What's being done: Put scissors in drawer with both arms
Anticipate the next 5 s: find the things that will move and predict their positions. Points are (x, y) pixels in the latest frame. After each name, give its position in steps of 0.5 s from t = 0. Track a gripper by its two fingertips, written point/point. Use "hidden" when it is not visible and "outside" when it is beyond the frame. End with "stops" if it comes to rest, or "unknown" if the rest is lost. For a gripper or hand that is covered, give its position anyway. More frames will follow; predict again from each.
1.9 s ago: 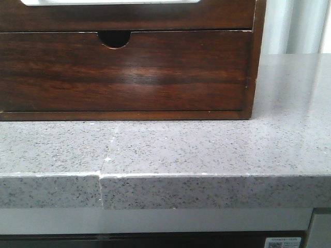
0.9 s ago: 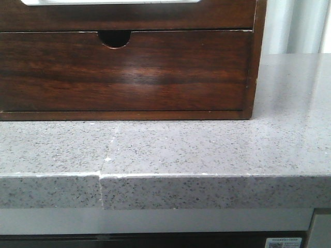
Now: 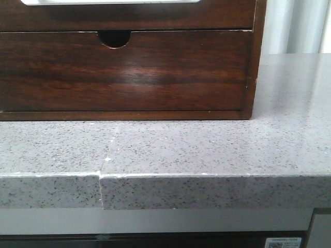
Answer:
dark wooden drawer with white handle: (124, 14) (124, 14) (124, 14) (124, 14) (124, 14) (124, 14) (124, 14) (124, 14) (124, 14) (125, 13) (135, 17)
left gripper: outside outside outside outside outside outside (31, 23)/(26, 17) (56, 17)/(52, 10) (58, 11)/(53, 5) (58, 4)/(53, 1) (20, 5)/(16, 1)

